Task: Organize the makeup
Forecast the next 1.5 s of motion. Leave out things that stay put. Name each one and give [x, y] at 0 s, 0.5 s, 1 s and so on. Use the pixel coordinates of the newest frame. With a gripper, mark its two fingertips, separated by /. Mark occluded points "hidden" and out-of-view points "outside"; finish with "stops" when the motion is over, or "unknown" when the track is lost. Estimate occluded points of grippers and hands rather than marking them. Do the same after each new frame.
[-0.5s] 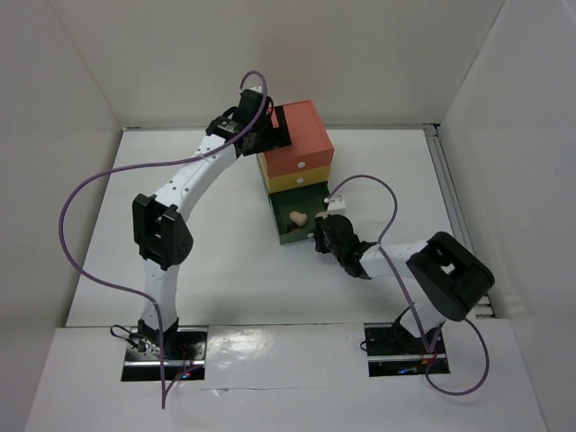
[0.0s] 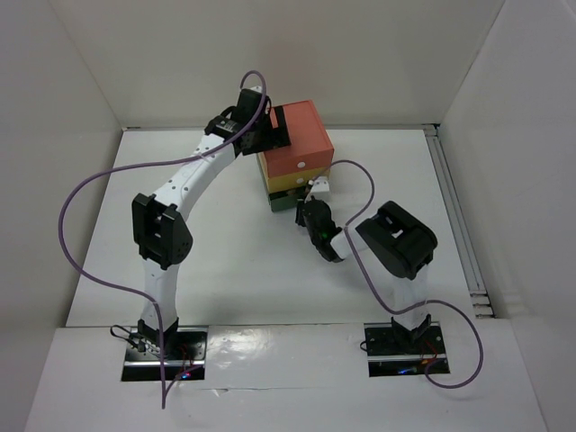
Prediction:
robot's left gripper: [262, 149]/[289, 143] [262, 147]/[289, 141] [255, 149]/[283, 144] [210, 197]/[240, 189]
robot's right gripper: [298, 205]/[308, 204] [288, 194]/[304, 193] [300, 181]/[329, 182] [345, 191]/[376, 196]

